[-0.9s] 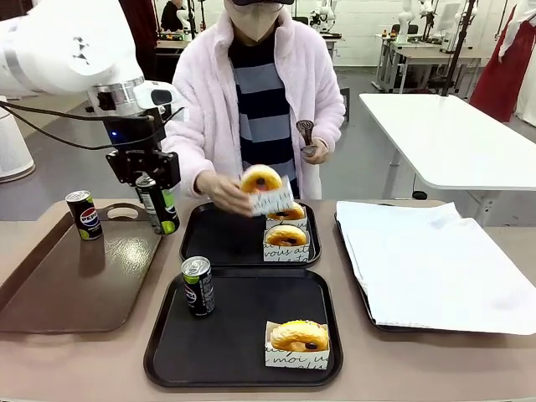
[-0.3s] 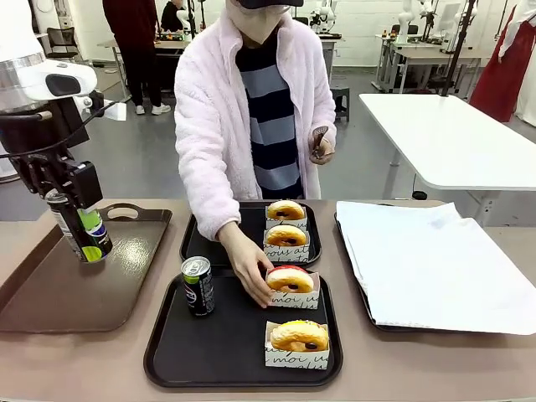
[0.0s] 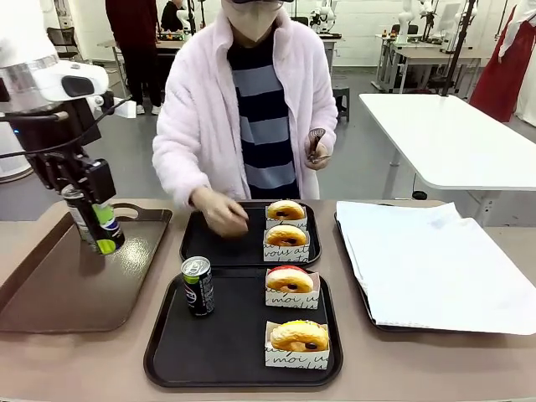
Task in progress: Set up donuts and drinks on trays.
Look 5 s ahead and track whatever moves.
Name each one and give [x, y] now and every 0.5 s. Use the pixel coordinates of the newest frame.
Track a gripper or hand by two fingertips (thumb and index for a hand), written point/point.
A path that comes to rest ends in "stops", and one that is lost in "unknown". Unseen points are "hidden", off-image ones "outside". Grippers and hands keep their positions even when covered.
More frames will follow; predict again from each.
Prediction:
black and green Pepsi can: [94, 219] [152, 209] [193, 206] [208, 211] [214, 216] [218, 221] [218, 224] stops
metal tongs: [317, 147] [300, 148] [292, 148] [297, 149] [307, 152] [314, 154] stops
hand on the left: [248, 218]/[246, 230] [232, 185]/[228, 193] outside outside outside outside outside outside outside outside outside
hand on the right: [318, 154]/[308, 162] [303, 156]/[293, 165] [295, 155]/[286, 164] [300, 156]/[290, 165] [308, 159]/[298, 168] [315, 162]/[303, 170] stops
robot's left gripper: [105, 222]/[82, 214] [167, 208]/[145, 202] [206, 207]/[185, 203] [226, 211]/[206, 208] [231, 218]/[211, 215] [229, 222]/[209, 219] [230, 224]/[209, 221] [229, 226]/[209, 223] [235, 224]/[204, 219] [236, 222]/[203, 217] [237, 205]/[203, 199]

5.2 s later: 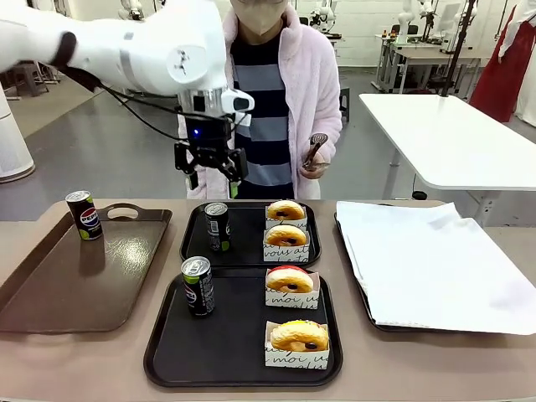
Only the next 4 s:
robot's left gripper: [231, 196]/[195, 188] [189, 196]/[150, 188] [191, 199]/[153, 191] [133, 182]/[94, 187] [50, 180]/[24, 206] outside/[3, 205] outside stops

